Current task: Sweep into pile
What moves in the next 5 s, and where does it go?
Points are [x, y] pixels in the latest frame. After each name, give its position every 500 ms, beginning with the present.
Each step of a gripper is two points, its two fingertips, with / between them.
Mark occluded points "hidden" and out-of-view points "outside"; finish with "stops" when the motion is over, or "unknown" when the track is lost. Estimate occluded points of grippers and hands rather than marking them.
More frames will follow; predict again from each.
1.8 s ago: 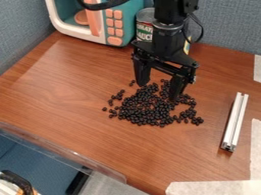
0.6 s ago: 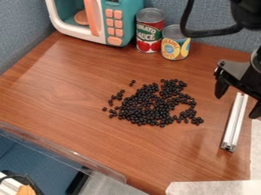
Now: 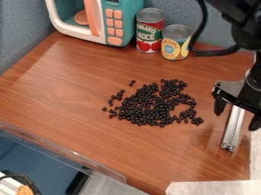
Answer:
silver aluminum bar: [235, 122] [235, 122] [239, 121] [240, 122] [232, 120] [210, 113] [187, 107] [165, 103] [147, 103] [146, 96] [164, 83]
black beans: [153, 104] [153, 104] [153, 104] [153, 104] [153, 104] [153, 104] [148, 104] [142, 104] [131, 103] stops
black robot gripper: [217, 115]/[252, 130] [224, 117]/[258, 131] [231, 118]/[254, 127] [233, 119]/[251, 127] [226, 117]/[241, 125] [205, 110]/[219, 118] [182, 105]/[196, 112] [160, 101]/[173, 108] [142, 100]/[155, 107] [140, 94]/[154, 100] [158, 81]/[172, 85]

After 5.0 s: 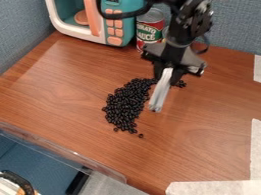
silver aluminum bar: [164, 83] [196, 80] [207, 79] [199, 81] [183, 83] [170, 86] [160, 91] [153, 94] [174, 83] [194, 87] [186, 107]
black robot gripper: [158, 81]/[172, 85] [190, 78]/[204, 81] [200, 78]/[215, 81] [192, 81]/[206, 82] [175, 83]/[189, 83] [163, 87]/[176, 84] [153, 91]/[165, 88] [146, 94]/[159, 91] [166, 83]/[181, 82] [187, 86]/[203, 89] [181, 103]/[194, 110]

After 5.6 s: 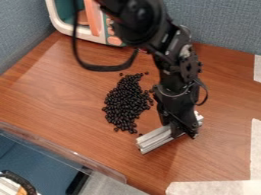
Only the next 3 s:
silver aluminum bar: [170, 132] [150, 132] [137, 122] [132, 112] [147, 115] [166, 121] [186, 127]
black robot gripper: [166, 125]/[175, 137] [147, 124]/[154, 137] [135, 116]/[140, 128] [129, 105]/[136, 117] [143, 108]/[151, 119] [160, 115]/[172, 125] [178, 122]/[193, 130]

